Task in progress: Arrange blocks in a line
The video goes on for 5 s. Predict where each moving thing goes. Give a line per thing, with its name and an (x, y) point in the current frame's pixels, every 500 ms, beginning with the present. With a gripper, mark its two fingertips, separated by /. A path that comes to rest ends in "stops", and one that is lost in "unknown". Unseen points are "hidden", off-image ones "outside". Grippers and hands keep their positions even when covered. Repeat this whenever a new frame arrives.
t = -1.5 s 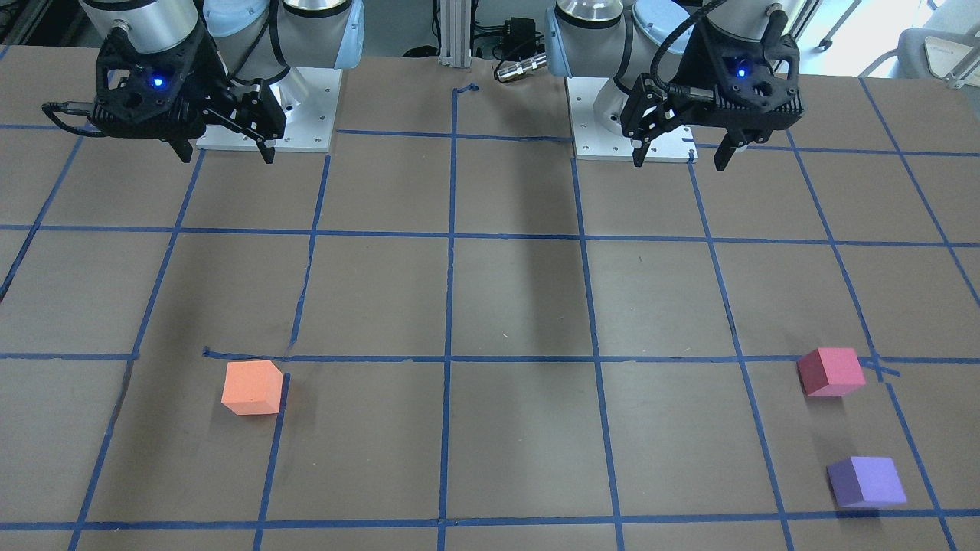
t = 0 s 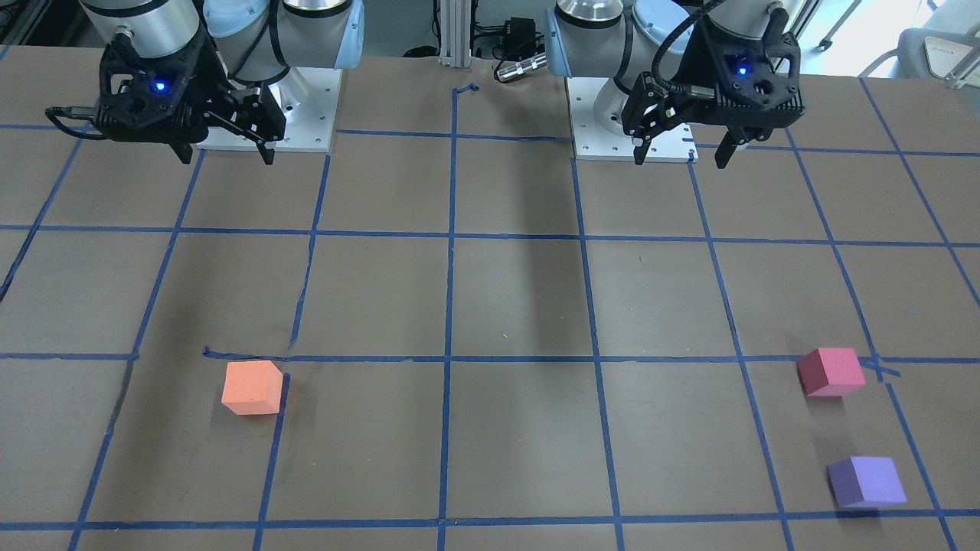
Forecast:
orange block: (253, 387) (253, 387) (253, 387) (253, 387) (253, 387) (253, 387) (258, 388) (270, 390) (304, 392) (409, 391) (464, 395)
robot's right gripper: (269, 160)/(193, 159) (270, 173)/(196, 172) (259, 238)/(186, 236) (264, 325)/(194, 324) (271, 367)/(207, 366) (278, 384)/(218, 383) (282, 388)/(226, 388) (276, 401)/(239, 401) (346, 391)/(307, 391) (429, 389)/(390, 388) (480, 397)/(443, 398)

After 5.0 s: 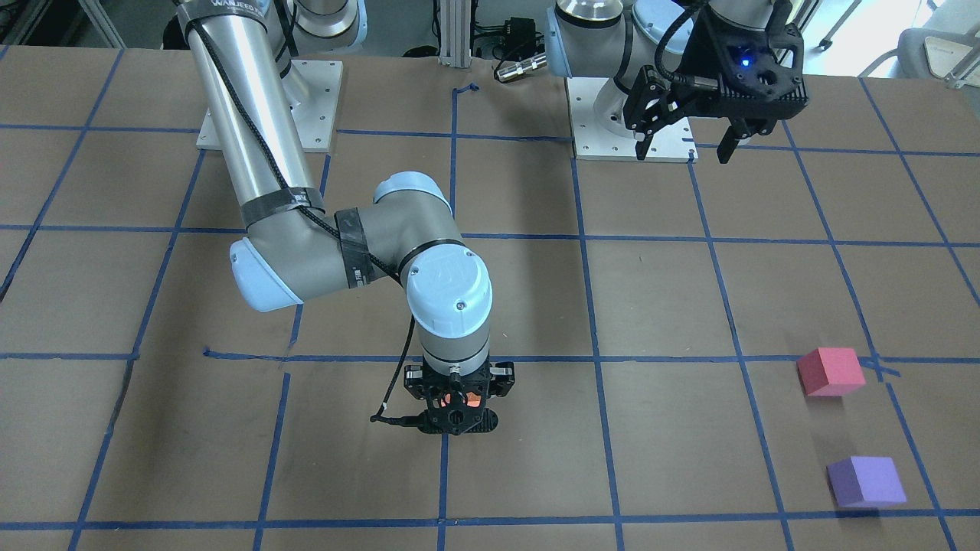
robot's left gripper: (716, 160)/(642, 157) (717, 160)/(642, 158) (717, 160)/(643, 157) (714, 166)/(640, 163) (712, 194)/(637, 188) (606, 273)/(538, 257) (550, 350)/(485, 342) (509, 393)/(447, 392) (502, 403)/(441, 398) stops
robot's right gripper: (480, 397)/(443, 398) (490, 402)/(455, 403) (501, 404)/(449, 407) (493, 378)/(429, 380) (406, 296)/(333, 294) (341, 222)/(267, 222) (327, 203)/(252, 202) (310, 209)/(236, 209) (286, 210)/(211, 210) stops

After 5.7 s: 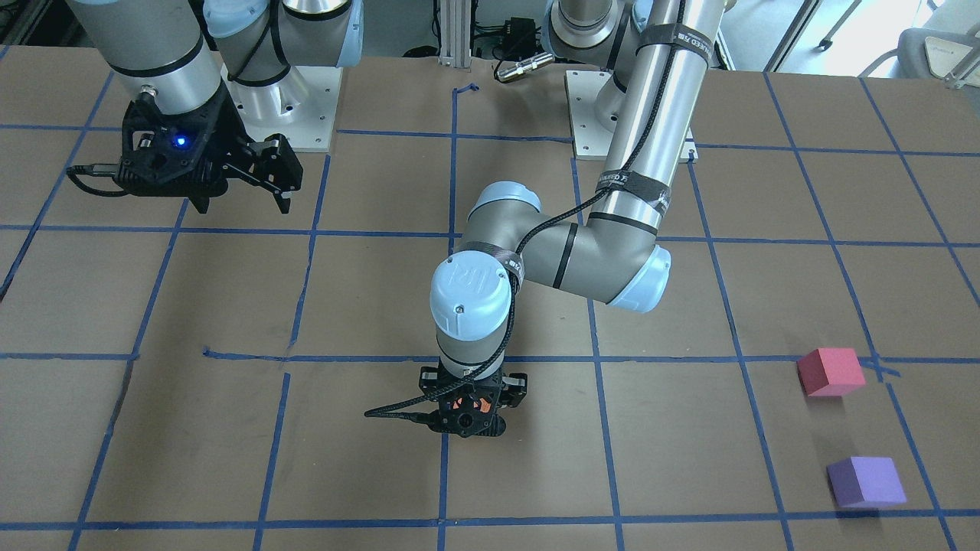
orange block: (475, 401) (605, 414) (736, 427) (823, 427) (868, 415) (877, 416) (876, 420) (865, 424) (854, 427) stops
robot's left gripper: (490, 408)/(457, 406) (570, 437)/(534, 437) (744, 435)/(708, 438) (860, 428)/(826, 430) (888, 415)/(856, 416) (891, 417)/(858, 417) (886, 422)/(854, 421) (884, 426)/(851, 425) (869, 432)/(838, 431) (860, 434)/(829, 433) (863, 435)/(829, 433)

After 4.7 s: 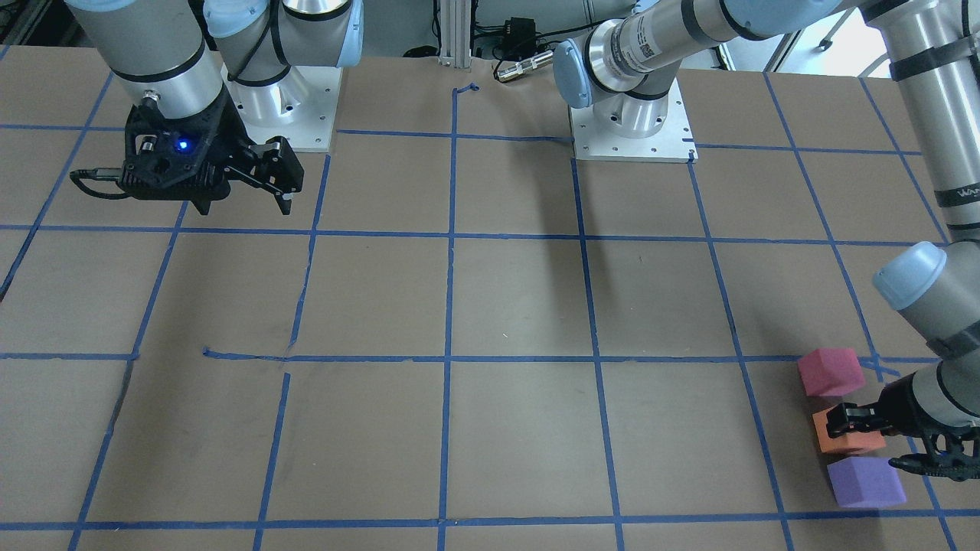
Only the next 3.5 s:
robot's left gripper: (860, 434)/(829, 433) (876, 434)/(824, 431) (894, 417)/(836, 413) (933, 307)/(867, 302) (916, 212)/(842, 205) (761, 188)/(683, 184) (700, 156)/(621, 152) (701, 147)/(622, 144)
robot's right gripper: (285, 210)/(211, 209) (285, 209)/(211, 209) (285, 210)/(211, 210) (284, 209)/(210, 209) (278, 208)/(203, 208) (262, 197)/(184, 194) (263, 173)/(184, 170) (267, 164)/(188, 162)

